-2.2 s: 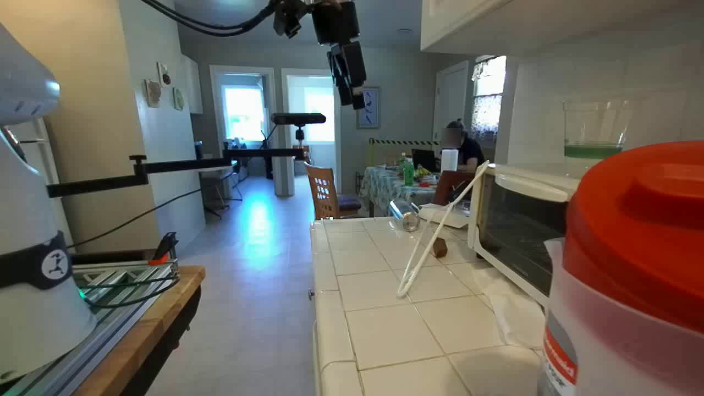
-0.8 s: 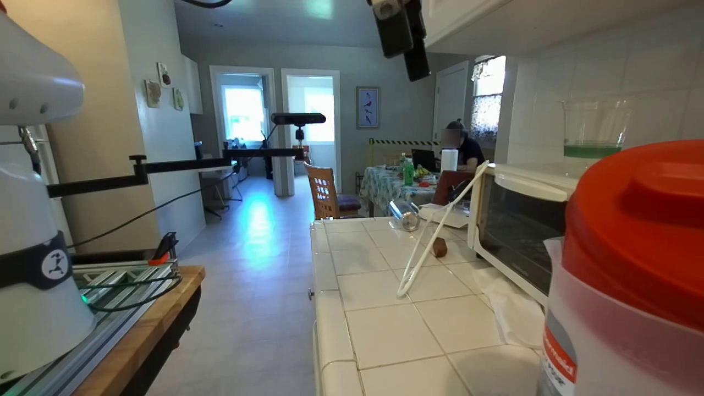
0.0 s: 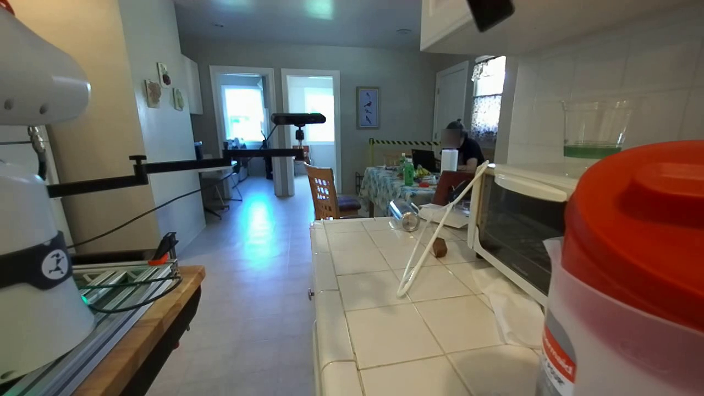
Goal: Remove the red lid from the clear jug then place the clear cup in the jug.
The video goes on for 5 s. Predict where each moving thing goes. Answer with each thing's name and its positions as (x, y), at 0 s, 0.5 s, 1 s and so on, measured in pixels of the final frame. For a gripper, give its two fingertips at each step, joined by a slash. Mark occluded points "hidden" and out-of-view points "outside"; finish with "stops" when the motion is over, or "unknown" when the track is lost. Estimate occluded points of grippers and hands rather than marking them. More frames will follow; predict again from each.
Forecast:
gripper: outside/(502, 13) outside outside outside (688, 13)/(649, 11) outside/(661, 53) outside/(664, 89) outside/(692, 100) outside/(696, 125) outside outside

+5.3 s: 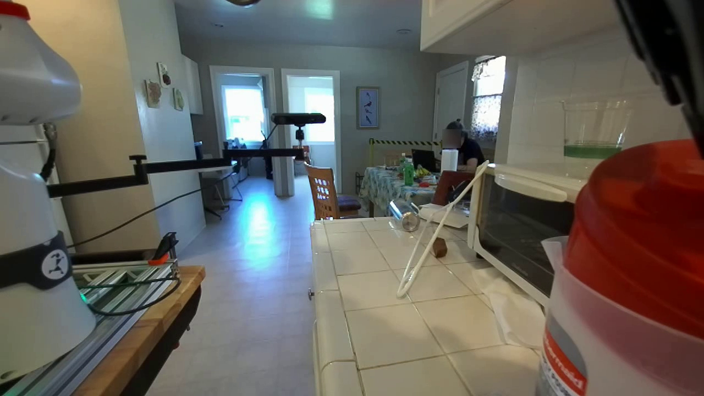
red lid: (669, 238) (676, 172) (635, 53) (501, 30) (426, 118) (393, 196) (397, 231) (399, 275) (402, 301) (398, 316) (393, 328)
gripper: outside outside outside outside (434, 89)/(429, 86) (401, 167)/(398, 160) (405, 198)/(402, 190) (407, 244)/(405, 232) (409, 275)/(409, 260) (402, 287)/(404, 272) (395, 310)/(399, 293)

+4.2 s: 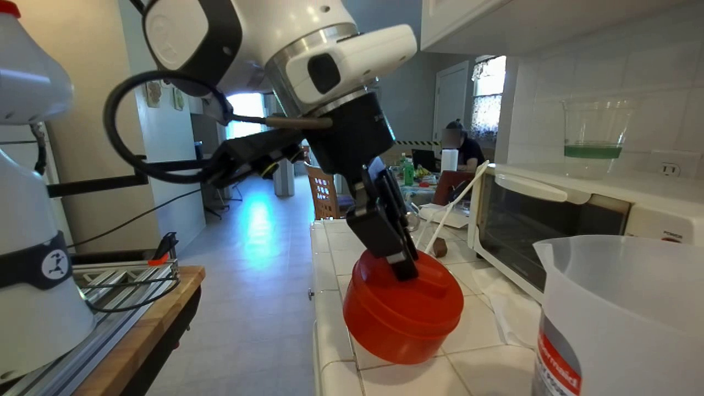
red lid: (403, 306) (394, 322) (392, 331) (389, 340) (387, 348) stops
gripper: (408, 278)/(409, 263) (399, 297)/(402, 281) (393, 315)/(397, 298) (390, 321)/(395, 303) (381, 340)/(394, 298) (384, 366)/(396, 302) (456, 249)/(435, 216) (432, 85)/(416, 105) (507, 84)/(475, 95) (538, 125)/(502, 122) (599, 99)/(549, 98)

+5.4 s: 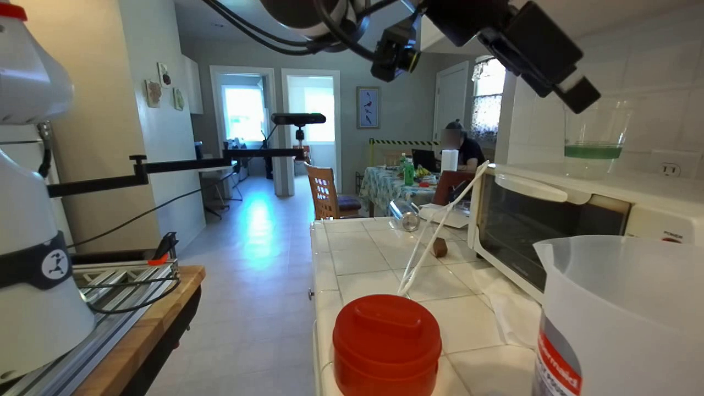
gripper: (586, 104)/(552, 91) (600, 71)/(569, 57) (598, 110)/(572, 85) (675, 110)/(631, 81) (688, 98)/(642, 69) (682, 86)/(640, 57) (665, 98)/(628, 66) (665, 98)/(630, 65) (645, 104)/(618, 69) (633, 113)/(613, 84) (626, 106)/(620, 97)

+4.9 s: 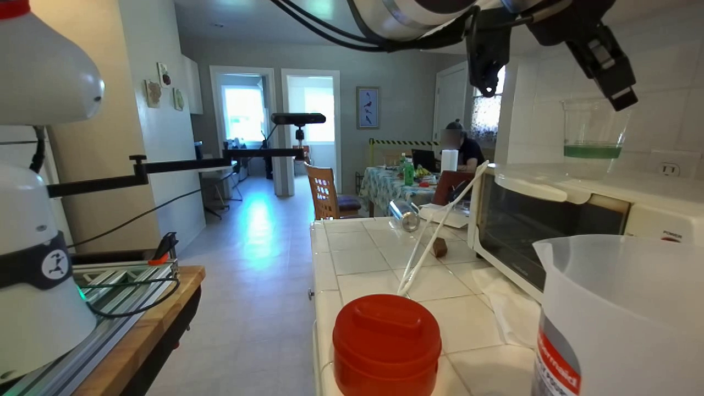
clear cup with green band: (594, 137) (588, 137) (538, 123) (491, 120) (481, 101) (507, 101) (554, 103) (610, 120) (654, 157) (673, 168) (643, 209)
gripper: (628, 106)/(620, 95) (619, 104)/(617, 102) (567, 78)/(565, 77) (509, 93)/(507, 91) (515, 44)/(514, 44) (538, 29)/(536, 30) outside outside outside outside (663, 62)/(667, 57)

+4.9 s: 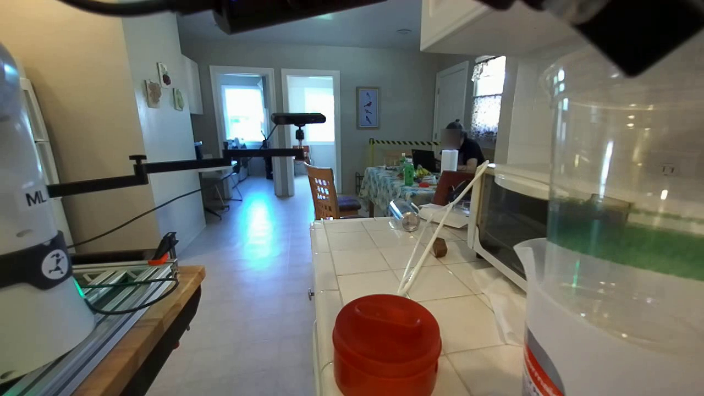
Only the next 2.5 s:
clear cup with green band: (644, 198) (640, 236) hidden hidden hidden hidden
gripper: (674, 48)/(678, 44) (670, 101)/(675, 96) (628, 209)/(684, 146) (545, 220)/(660, 115) (484, 123)/(522, 76) (442, 86)/(461, 51)

